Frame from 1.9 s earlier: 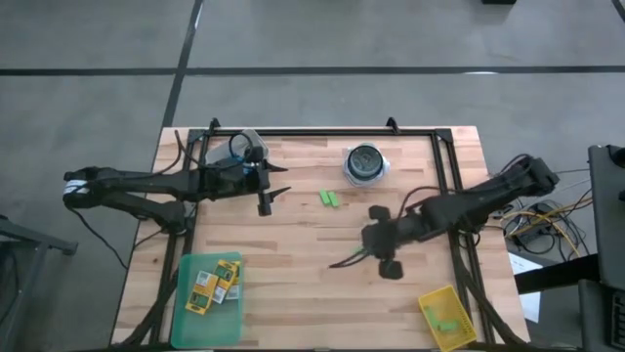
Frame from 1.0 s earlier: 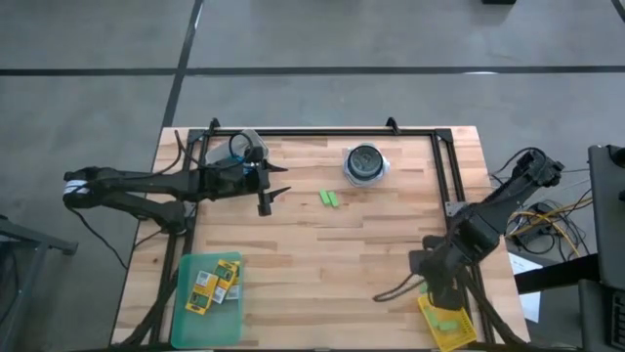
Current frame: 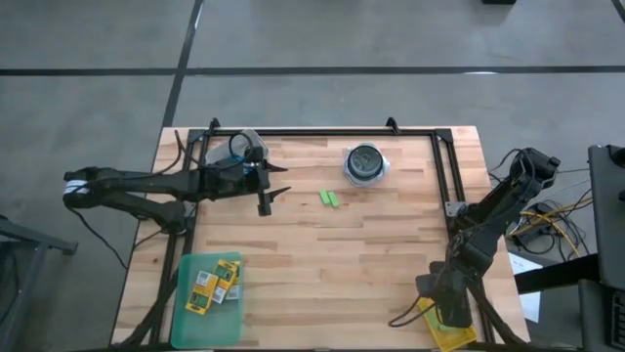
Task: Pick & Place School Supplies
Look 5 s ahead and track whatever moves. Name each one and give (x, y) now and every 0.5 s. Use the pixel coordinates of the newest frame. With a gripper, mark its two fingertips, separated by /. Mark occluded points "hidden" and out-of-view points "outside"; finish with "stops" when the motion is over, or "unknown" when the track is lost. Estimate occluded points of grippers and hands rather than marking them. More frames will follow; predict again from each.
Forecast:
robot's right gripper: (443, 314)/(442, 309) (444, 308)/(443, 303) (445, 307)/(444, 299) (452, 310)/(451, 303) (464, 311)/(463, 306) (391, 230)/(392, 226) (360, 202)/(363, 197) (343, 202)/(347, 198) (338, 203)/(343, 199) (337, 199)/(343, 194) (333, 194)/(341, 189)

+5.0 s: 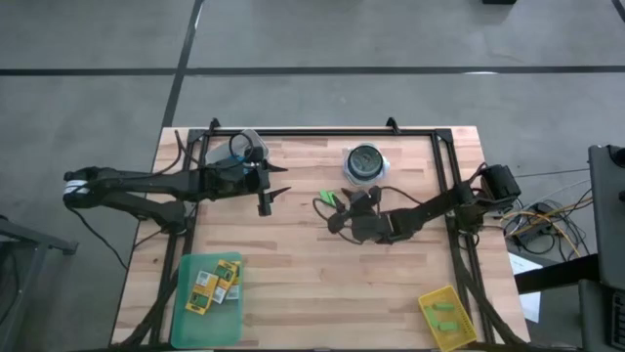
green eraser: (333, 198) (333, 198) (333, 198) (332, 199) (331, 199) (329, 200) (326, 203) (325, 205) (340, 216) (378, 240) (416, 264)
robot's right gripper: (333, 194)/(341, 189) (333, 199)/(340, 195) (332, 202)/(339, 199) (329, 204)/(335, 200) (328, 206)/(334, 202) (327, 209)/(330, 206) (328, 208)/(329, 207) (328, 203)/(329, 202) (332, 219)/(332, 218) (378, 251)/(378, 250) (422, 266)/(422, 265)

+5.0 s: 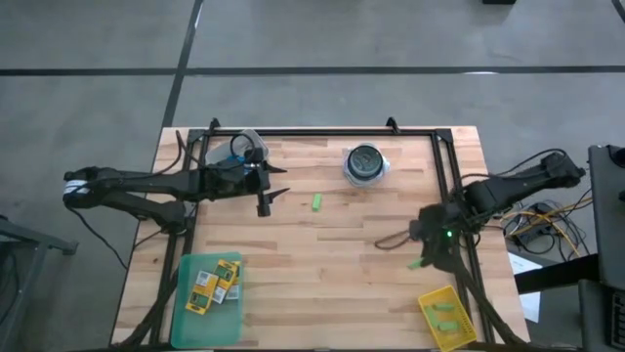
green eraser: (416, 264) (424, 283) (431, 302) (436, 313) (437, 311) (439, 309) stops
robot's right gripper: (422, 266)/(422, 265) (447, 293)/(446, 290) (454, 305)/(453, 303) (452, 307)/(451, 301) (450, 311)/(448, 301) (457, 308)/(455, 297) (455, 301)/(452, 292) (405, 263)/(403, 254) (334, 207)/(336, 199) (310, 190)/(314, 185) (308, 190)/(312, 186)

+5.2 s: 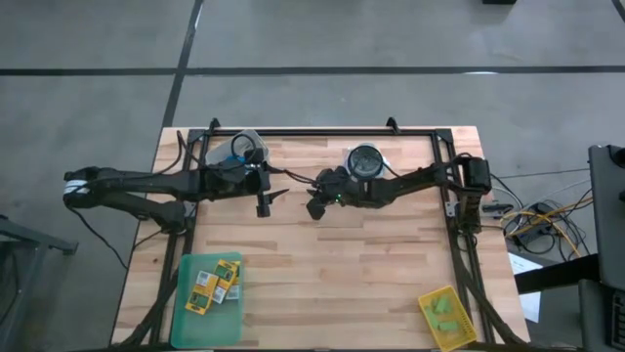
green eraser: hidden hidden hidden (322, 215) (336, 227) (345, 233) (343, 229) stops
robot's right gripper: (308, 190)/(311, 186) (308, 199)/(311, 195) (315, 201)/(318, 197) (324, 221)/(326, 217) (348, 229)/(349, 226) (354, 245)/(352, 242) (349, 233)/(347, 231) (351, 235)/(349, 232) (348, 229)/(343, 224) stops

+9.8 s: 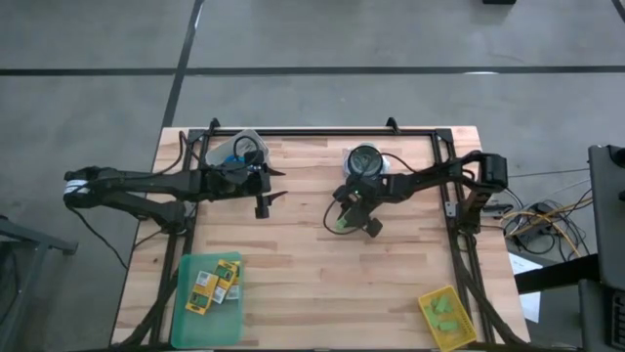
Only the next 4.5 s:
green eraser: (341, 224) (342, 225) (343, 226) (345, 226) (345, 225) (365, 231) (390, 238) (414, 245) (432, 268) (444, 292)
robot's right gripper: (344, 226)/(338, 220) (346, 230)/(340, 224) (348, 232)/(343, 226) (347, 230)/(344, 227) (345, 228)/(342, 225) (343, 221)/(340, 217) (371, 224)/(367, 220) (416, 248)/(411, 244) (442, 270)/(438, 267) (444, 300)/(441, 297)

